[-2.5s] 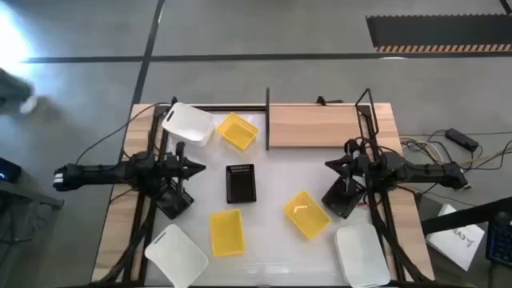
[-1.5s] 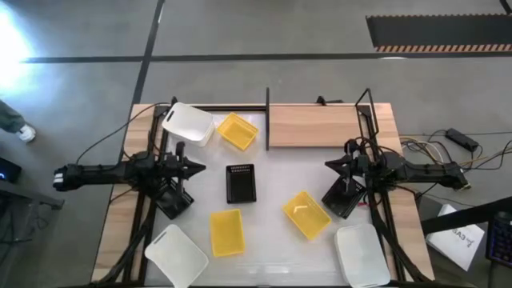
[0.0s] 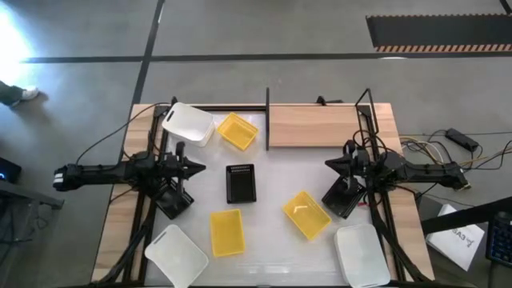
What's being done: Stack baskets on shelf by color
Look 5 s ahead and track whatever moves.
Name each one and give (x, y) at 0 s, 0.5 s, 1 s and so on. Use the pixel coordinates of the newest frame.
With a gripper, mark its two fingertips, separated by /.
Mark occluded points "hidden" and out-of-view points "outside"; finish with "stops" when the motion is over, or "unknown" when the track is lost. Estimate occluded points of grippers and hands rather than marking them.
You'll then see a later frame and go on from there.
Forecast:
black slotted basket: (241, 183) (241, 183) (241, 183) (241, 183) (241, 183) (240, 182) (238, 177) (235, 173) (233, 169) (233, 169) (252, 173)
robot's left gripper: (207, 168)/(207, 168) (207, 168)/(207, 168) (207, 168)/(207, 168) (186, 144)/(186, 144) (213, 139)/(213, 139) (258, 176)/(258, 176) (256, 198)/(257, 208) (247, 197)/(249, 206) (247, 182)/(249, 190) (242, 179)/(245, 186) (249, 196)/(249, 196)

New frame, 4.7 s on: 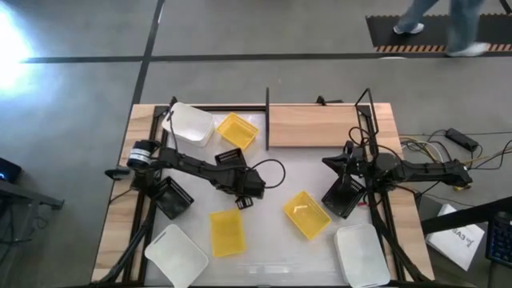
black slotted basket: (233, 169) (268, 177) (292, 153) (307, 115) (295, 112) (287, 117) stops
robot's left gripper: (242, 181)/(243, 183) (271, 202)/(271, 202) (303, 147)/(303, 147) (308, 130)/(308, 130) (296, 128)/(296, 128) (290, 132)/(290, 132) (290, 130)/(291, 133) (294, 128)/(295, 134) (296, 165)/(297, 171) (285, 177)/(287, 183) (285, 185)/(287, 190)
robot's right gripper: (321, 161)/(321, 161) (323, 171)/(323, 171) (325, 175)/(325, 175) (322, 174)/(322, 174) (322, 174)/(322, 174) (321, 173)/(321, 173) (321, 173)/(321, 173) (321, 173)/(321, 173) (319, 192)/(319, 192) (322, 209)/(322, 209) (349, 256)/(349, 256)

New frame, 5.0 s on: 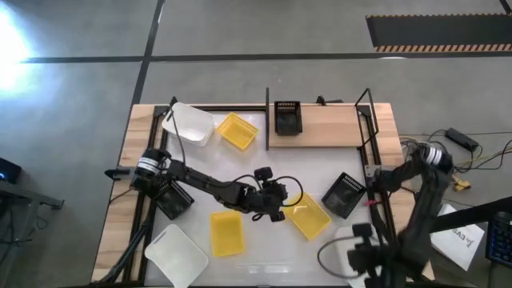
white plastic basket: (362, 255) (362, 255) (359, 258) (354, 262) (349, 252) (339, 187) (330, 122) (327, 119) (324, 116) stops
robot's left gripper: (285, 185)/(287, 191) (285, 186)/(287, 192) (284, 189)/(286, 194) (287, 204)/(289, 210) (286, 210)/(288, 217) (274, 208)/(277, 214) (269, 210)/(272, 216) stops
robot's right gripper: (352, 259)/(351, 258) outside (363, 281)/(362, 279) outside outside (320, 230)/(320, 230) (326, 148)/(326, 148) (325, 136)/(325, 136) (321, 134)/(321, 134) (318, 133)/(318, 133) (317, 134)/(317, 131)

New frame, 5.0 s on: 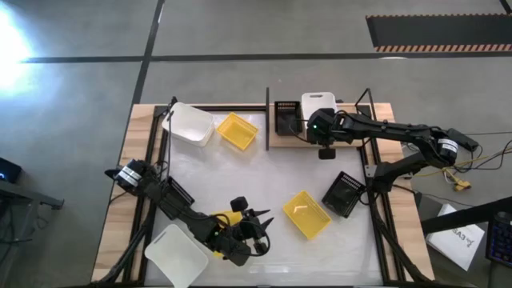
yellow slotted basket: (306, 214) (306, 214) (306, 214) (306, 214) (306, 214) (307, 213) (308, 204) (332, 134) (346, 108) (356, 107) (351, 118)
robot's right gripper: (317, 134)/(317, 131) (328, 136)/(330, 130) (332, 219)/(331, 216) (330, 243)/(328, 236) (320, 235)/(316, 228) (318, 232)/(318, 232) (319, 221)/(319, 221) (335, 150)/(335, 150) (346, 126)/(346, 126) (359, 125)/(359, 125) (353, 133)/(353, 133)

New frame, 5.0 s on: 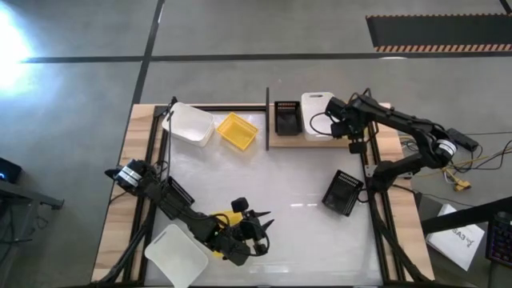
white plastic basket: (177, 256) (177, 256) (177, 256) (177, 256) (177, 256) (177, 256) (177, 256) (177, 256) (178, 259) (186, 274) (226, 232)
robot's left gripper: (271, 212)/(273, 218) (271, 212)/(273, 218) (271, 212)/(274, 219) (271, 212)/(274, 218) (270, 215)/(273, 221) (234, 275)/(234, 277) outside (186, 277)/(196, 285) (192, 280)/(194, 282) outside (221, 253)/(221, 253)
robot's right gripper: (353, 133)/(353, 133) (352, 135)/(352, 135) (357, 128)/(357, 122) (350, 142)/(351, 138) (316, 196)/(316, 196) (297, 230)/(297, 230) (294, 234)/(294, 234) (294, 234)/(294, 234) (294, 234)/(294, 234) (298, 237)/(298, 237) (308, 238)/(308, 238)

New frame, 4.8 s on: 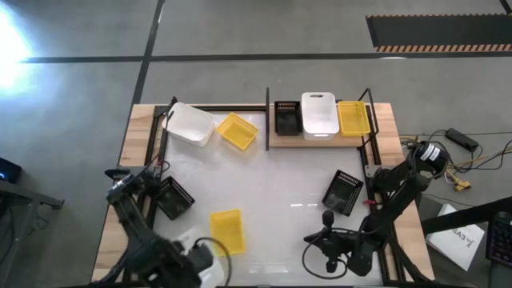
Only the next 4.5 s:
white plastic basket: (195, 261) (262, 199) (298, 178) (299, 185) (299, 187) (299, 187) (299, 187) (306, 172) (314, 156) (321, 142)
robot's left gripper: (198, 282)/(198, 282) (249, 207)/(249, 207) (292, 204)/(292, 204) (296, 211)/(296, 211) (299, 212)/(299, 212) (298, 206)/(298, 216) (263, 205)/(266, 216) (256, 218)/(262, 228) (257, 217)/(263, 227) (261, 218)/(267, 228)
robot's right gripper: (305, 239)/(305, 239) (310, 239)/(310, 239) (328, 236)/(328, 236) (330, 230)/(330, 230) (314, 221)/(314, 215) (313, 219)/(312, 210) (301, 214)/(300, 208) (297, 216)/(296, 211) (304, 208)/(304, 208) (321, 159)/(321, 159)

